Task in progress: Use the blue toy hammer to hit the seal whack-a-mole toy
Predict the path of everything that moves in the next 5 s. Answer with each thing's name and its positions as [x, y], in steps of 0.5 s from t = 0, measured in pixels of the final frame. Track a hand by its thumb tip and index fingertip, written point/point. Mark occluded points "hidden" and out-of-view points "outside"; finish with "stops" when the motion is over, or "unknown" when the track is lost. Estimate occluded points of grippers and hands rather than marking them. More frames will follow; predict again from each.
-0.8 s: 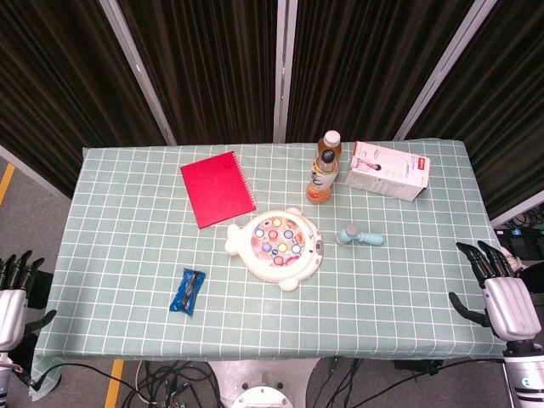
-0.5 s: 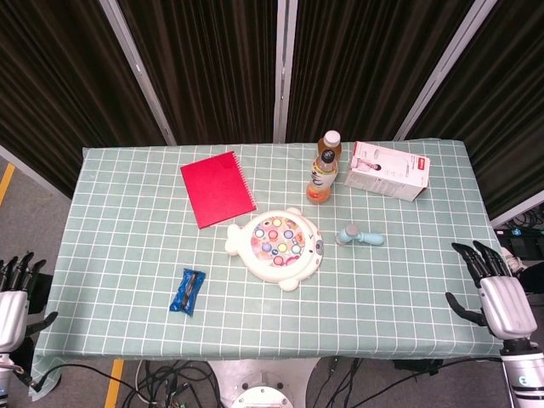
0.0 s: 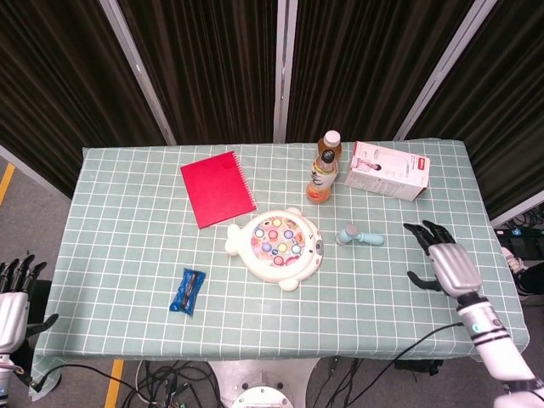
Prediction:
blue toy hammer: [359, 236] [359, 236] [359, 235] [358, 235] [357, 236] [357, 236] [351, 236] [312, 241] [307, 234] [302, 229] [293, 228]
right robot hand: [408, 272]/[404, 224] [370, 251]/[363, 218] [362, 245]/[358, 220] [356, 240]/[353, 222] [354, 240]/[351, 224] [352, 239]/[350, 224] [347, 240]/[343, 224] [313, 244]/[304, 228] [306, 237]/[298, 221] [299, 233]/[291, 217] [290, 232]/[282, 216]

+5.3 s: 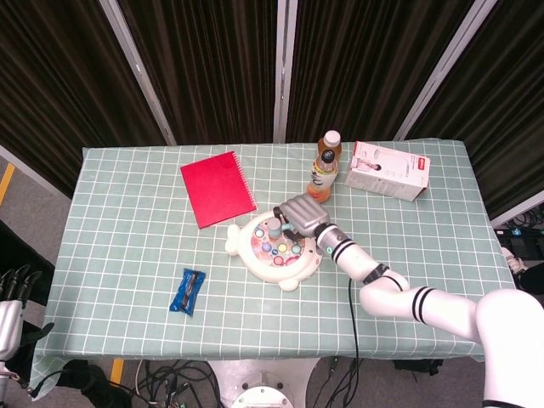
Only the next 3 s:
blue toy hammer: [287, 228] [300, 222] [347, 232] [351, 239] stops
left robot hand: [53, 324]/[41, 272] [54, 324]/[41, 272] [57, 320]/[46, 269] [56, 320]/[45, 268] [56, 320]/[44, 269] [57, 316]/[45, 265] [60, 312]/[47, 262]
right robot hand: [285, 231]/[276, 216] [296, 225]/[289, 211] [342, 236]/[338, 220] [346, 242]/[340, 227] [348, 244]/[337, 223] [382, 251]/[376, 214] [429, 260]/[436, 212]

